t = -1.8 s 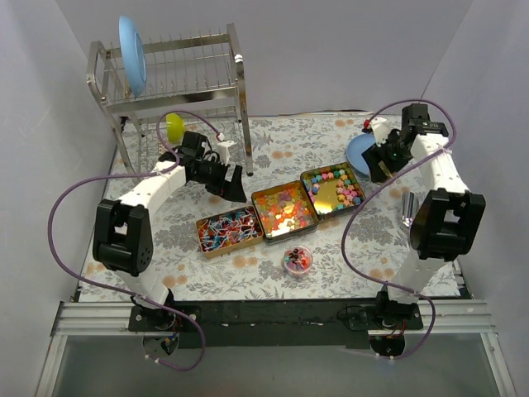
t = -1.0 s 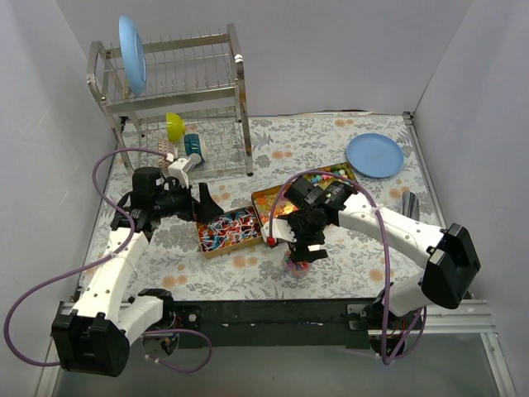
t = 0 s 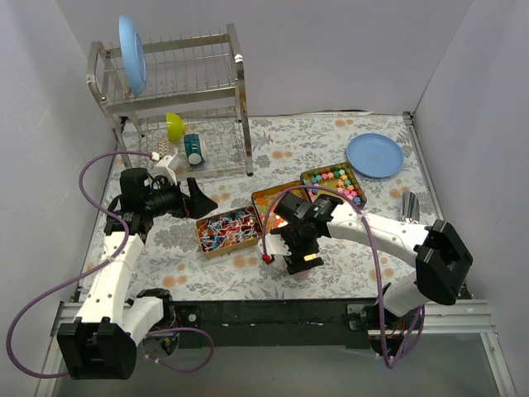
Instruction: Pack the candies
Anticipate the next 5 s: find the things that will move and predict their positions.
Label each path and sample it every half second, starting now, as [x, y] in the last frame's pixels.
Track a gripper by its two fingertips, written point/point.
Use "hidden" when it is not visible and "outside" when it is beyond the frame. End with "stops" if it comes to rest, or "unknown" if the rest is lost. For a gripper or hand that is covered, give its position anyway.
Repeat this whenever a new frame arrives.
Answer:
round gold jar lid: [303, 255] [304, 258] [309, 260] [313, 261] [317, 264] [319, 262] [317, 262] [317, 262] [317, 262] [317, 263] [321, 265]
clear jar of candies: [300, 261] hidden hidden hidden hidden hidden [316, 266] [316, 266] [316, 266] [316, 267] [320, 268]
robot's left gripper: [197, 201]/[217, 204] [195, 202]/[215, 203] [195, 201]/[215, 202] [194, 200]/[214, 202] [198, 202]/[216, 203] [236, 220]/[250, 232] [273, 268]/[282, 292] [281, 265]/[290, 291] [303, 259]/[310, 288] [312, 259]/[317, 288] [315, 260]/[320, 285]
robot's right gripper: [306, 268]/[293, 243] [306, 272]/[292, 247] [313, 275]/[300, 251] [318, 278]/[304, 253] [321, 281]/[309, 255] [323, 277]/[314, 247] [333, 246]/[336, 216] [333, 214]/[350, 193] [338, 226]/[352, 207] [336, 246]/[342, 227] [329, 265]/[331, 248]

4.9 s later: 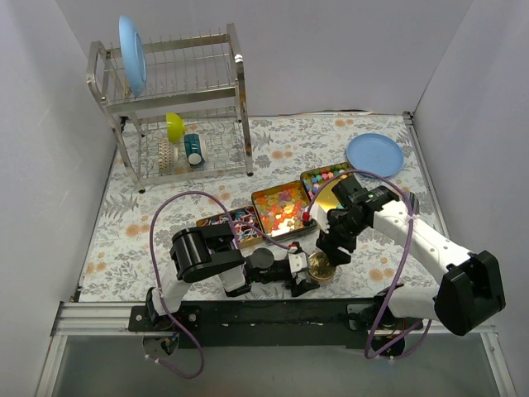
round gold jar lid: [321, 265] [322, 265] [316, 266] [308, 264] [306, 263] [304, 262] [303, 261] [299, 257] stops
clear jar of candies: [320, 268] [321, 269] [315, 269] [307, 267] [306, 266] [304, 266] [303, 265] [299, 261] stops
robot's left gripper: [315, 261]/[320, 285] [315, 259]/[321, 283] [310, 259]/[316, 283] [300, 257]/[307, 281] [298, 257]/[305, 281] [297, 255]/[305, 278] [297, 257]/[304, 280] [293, 252]/[302, 274] [288, 252]/[298, 274] stops
robot's right gripper: [330, 265]/[332, 247] [325, 268]/[325, 250] [320, 270]/[320, 250] [318, 259]/[314, 233] [318, 269]/[304, 244] [313, 270]/[298, 247] [310, 273]/[300, 249] [305, 267]/[306, 242] [308, 255]/[304, 225] [307, 262]/[291, 237] [306, 265]/[289, 243]

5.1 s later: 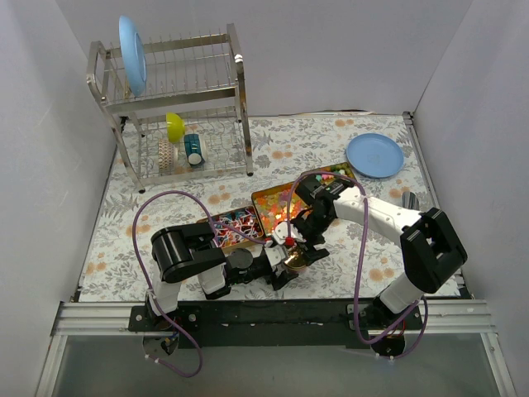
robot's right gripper: [306, 265]/[289, 243] [300, 268]/[293, 242] [294, 264]/[297, 240] [305, 252]/[309, 225] [305, 258]/[293, 232] [304, 266]/[286, 242] [317, 271]/[299, 247] [321, 265]/[307, 239] [307, 269]/[289, 247] [308, 268]/[291, 245] [300, 267]/[283, 244]

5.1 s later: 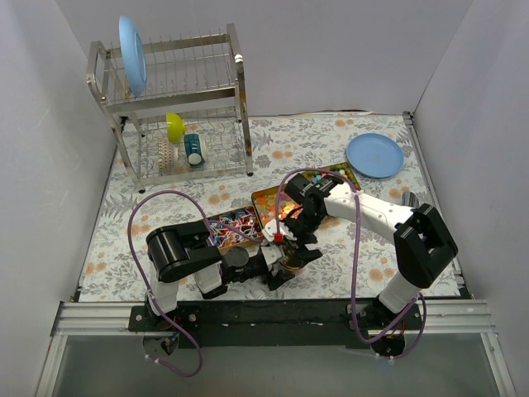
robot's right gripper: [300, 267]/[283, 245] [308, 268]/[292, 244] [324, 281]/[310, 256] [306, 264]/[293, 237] [304, 267]/[288, 243] [302, 267]/[286, 243] [296, 265]/[290, 239] [290, 261]/[295, 237] [294, 261]/[305, 239] [305, 255]/[315, 230] [300, 241]/[302, 223]

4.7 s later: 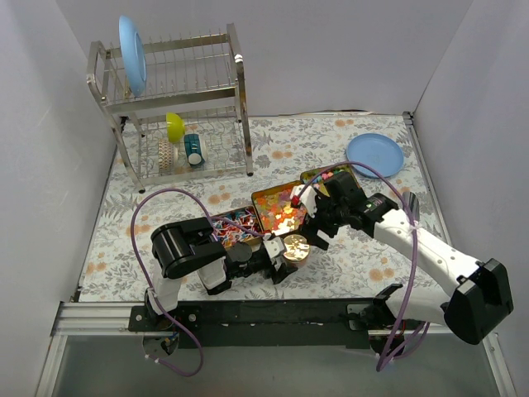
robot's right gripper: [308, 242]/[316, 217] [296, 248]/[296, 230] [291, 256]/[289, 239] [296, 245]/[292, 224] [290, 251]/[288, 242] [305, 247]/[296, 218] [308, 249]/[289, 226] [310, 258]/[287, 238] [305, 259]/[285, 240] [300, 263]/[290, 239] [292, 260]/[294, 235]

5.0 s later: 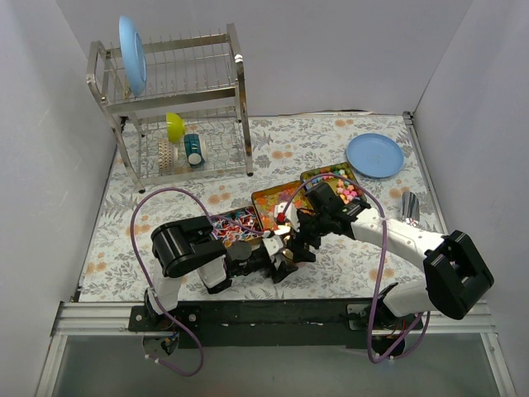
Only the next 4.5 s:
robot's left gripper: [288, 247]/[298, 268] [289, 247]/[298, 268] [289, 247]/[299, 268] [289, 247]/[299, 268] [289, 247]/[299, 268] [289, 247]/[299, 269] [290, 249]/[299, 270] [288, 246]/[297, 268] [286, 243]/[299, 269] [273, 248]/[285, 276]
robot's right gripper: [292, 259]/[294, 235] [301, 260]/[307, 236] [307, 247]/[298, 219] [309, 262]/[287, 241] [307, 261]/[286, 241] [305, 260]/[287, 241] [299, 263]/[290, 240] [294, 260]/[290, 236] [291, 259]/[290, 234] [302, 261]/[301, 234]

